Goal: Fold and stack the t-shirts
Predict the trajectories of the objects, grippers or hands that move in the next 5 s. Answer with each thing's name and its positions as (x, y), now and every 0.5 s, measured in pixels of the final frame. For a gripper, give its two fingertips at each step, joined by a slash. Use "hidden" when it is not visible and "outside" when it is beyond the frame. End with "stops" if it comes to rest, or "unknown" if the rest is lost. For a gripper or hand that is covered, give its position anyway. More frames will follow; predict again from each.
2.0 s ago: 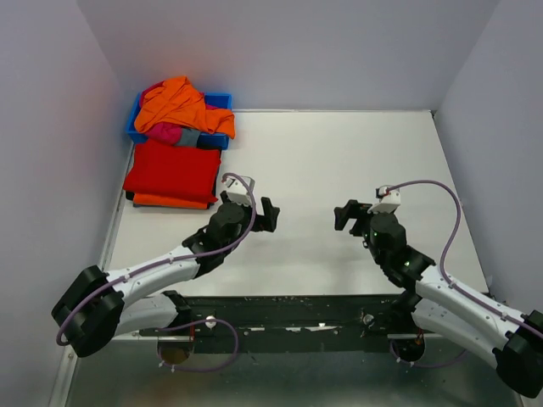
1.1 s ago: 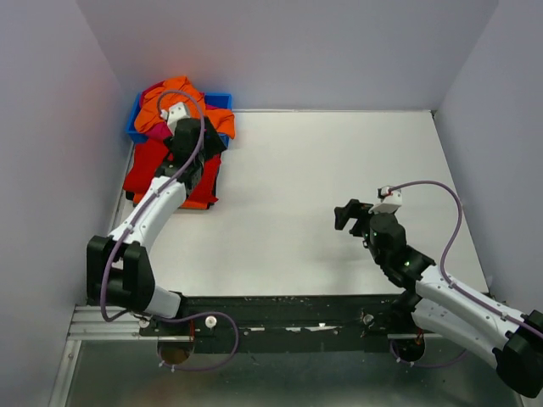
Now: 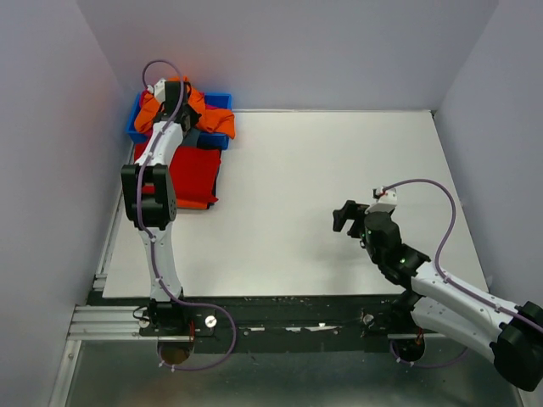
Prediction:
orange t-shirt: (182, 108) (190, 106) (234, 100) (315, 170) (312, 214) (313, 216) (314, 216) (305, 217) (301, 214) (305, 215) (316, 215)
robot's left gripper: (191, 120)/(191, 120) (186, 95)/(186, 95) (261, 29)/(261, 29) (241, 99)/(250, 92) (246, 165)/(264, 157) (259, 232)/(280, 230) (279, 226)/(281, 226) (264, 213)/(264, 213) (242, 211)/(242, 211) stops
robot's right gripper: (336, 211)/(361, 214) (337, 209)/(362, 212) (340, 208)/(365, 212) (355, 206)/(379, 213) (357, 213)/(381, 222) (371, 227)/(394, 244) (375, 227)/(396, 245) (372, 229)/(390, 244) (377, 220)/(388, 231) (378, 218)/(384, 225) (384, 216)/(384, 216)

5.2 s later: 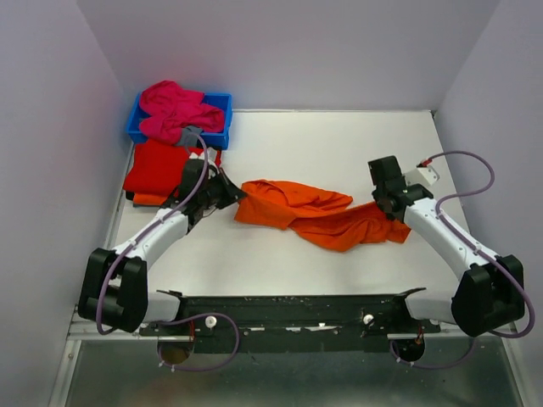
orange t-shirt: (320, 215) (322, 177) (311, 148) (307, 152) (324, 101) (318, 169) (315, 186) stops
robot's left gripper: (246, 194)/(246, 194) (225, 96)/(225, 96) (205, 71)/(205, 71) (236, 48)/(236, 48) (214, 40)/(214, 40) (230, 208)/(230, 208) (230, 210)/(230, 210) (234, 192)/(234, 192) (235, 182)/(235, 182) (236, 182)/(236, 182) (235, 189)/(235, 189)
robot's right gripper: (387, 196)/(387, 196) (428, 116)/(428, 116) (447, 118)/(447, 118) (395, 78)/(395, 78) (419, 73)/(419, 73) (380, 214)/(380, 214) (378, 227)/(378, 227) (361, 204)/(376, 215) (358, 228)/(372, 234) (375, 236)/(375, 236) (387, 240)/(387, 240)

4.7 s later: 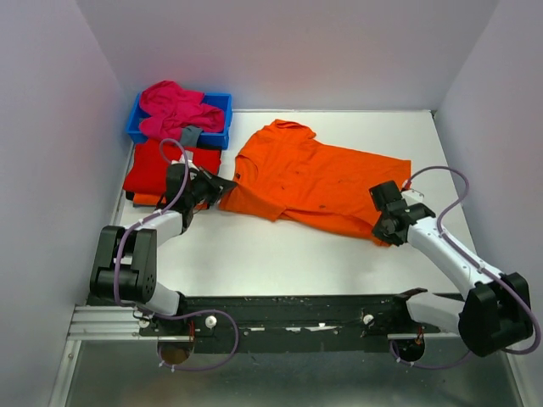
robot's left gripper: (236, 182)/(236, 182) (232, 189)/(232, 189) (230, 191)/(230, 191) (230, 192)/(230, 192) (228, 193)/(228, 193) (224, 193)/(224, 193) (224, 193)/(224, 193) (224, 193)/(224, 193) (224, 193)/(224, 193) (224, 194)/(224, 194) (225, 186)/(225, 186)
robot's right gripper: (383, 237)/(383, 237) (379, 241)/(398, 253) (356, 244)/(369, 252) (352, 245)/(352, 245) (379, 255)/(379, 255) (374, 244)/(387, 255) (360, 250)/(370, 257) (370, 236)/(370, 236) (348, 230)/(351, 231) (345, 219)/(358, 221) (341, 242)/(356, 244)

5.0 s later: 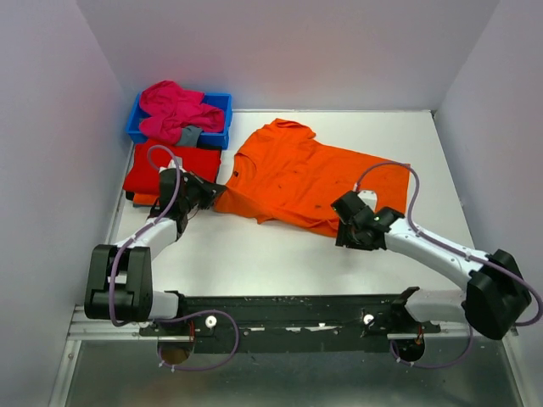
robot's left gripper: (225, 186)/(225, 186) (225, 185)/(225, 185) (225, 185)/(225, 185) (226, 183)/(226, 183) (226, 183)/(226, 183) (223, 183)/(223, 183) (208, 177)/(208, 177) stops
robot's right gripper: (341, 242)/(357, 244) (350, 238)/(363, 239) (373, 244)/(373, 244) (354, 255)/(360, 256) (341, 248)/(341, 248) (364, 258)/(364, 258) (382, 261)/(382, 261) (355, 251)/(359, 254) (357, 253)/(362, 257) (349, 262)/(356, 266) (347, 259)/(355, 264)

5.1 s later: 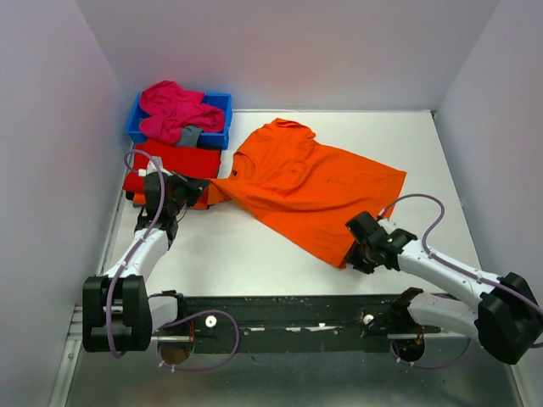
orange t-shirt: (310, 189) (310, 190) (311, 193) (311, 196) (309, 198) (310, 198) (314, 183) (317, 165) (319, 164) (319, 173) (320, 175)
robot's left gripper: (209, 180)/(209, 180) (209, 180)/(209, 180) (216, 183)/(216, 183) (219, 199)/(219, 199) (218, 224)/(218, 224) (228, 218)/(228, 218) (250, 197)/(250, 197) (270, 174)/(270, 174) (256, 174)/(256, 174) (245, 209)/(245, 209) (251, 199)/(251, 199)
robot's right gripper: (346, 261)/(354, 265) (345, 265)/(346, 265) (371, 275)/(371, 275) (382, 263)/(382, 263) (382, 263)/(382, 263) (379, 244)/(379, 244) (386, 210)/(386, 210) (387, 163)/(387, 163) (413, 182)/(413, 182) (415, 224)/(415, 224) (416, 221)/(416, 221)

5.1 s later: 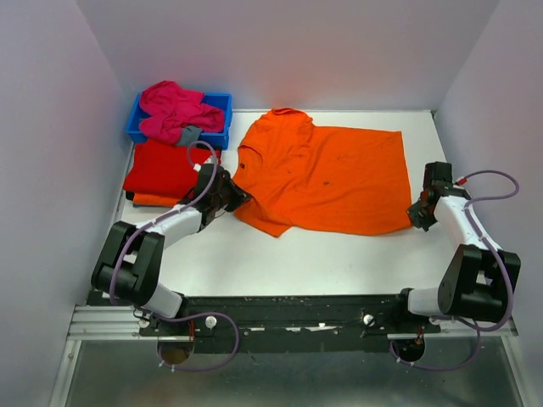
robot's left gripper: (251, 195)/(251, 195) (230, 196)/(244, 189) (223, 216)/(235, 211) (231, 220)/(240, 216) (237, 217)/(237, 217) (234, 220)/(234, 220) (244, 233)/(244, 233) (252, 221)/(252, 221) (260, 188)/(260, 188) (258, 159)/(258, 159) (257, 152)/(257, 152)
robot's right gripper: (415, 223)/(415, 223) (413, 225)/(413, 225) (412, 226)/(412, 226) (412, 225)/(412, 225) (412, 224)/(412, 224) (413, 229)/(413, 229) (418, 233)/(418, 233) (421, 238)/(421, 238) (418, 218)/(418, 218) (416, 199)/(416, 199) (416, 190)/(416, 190)

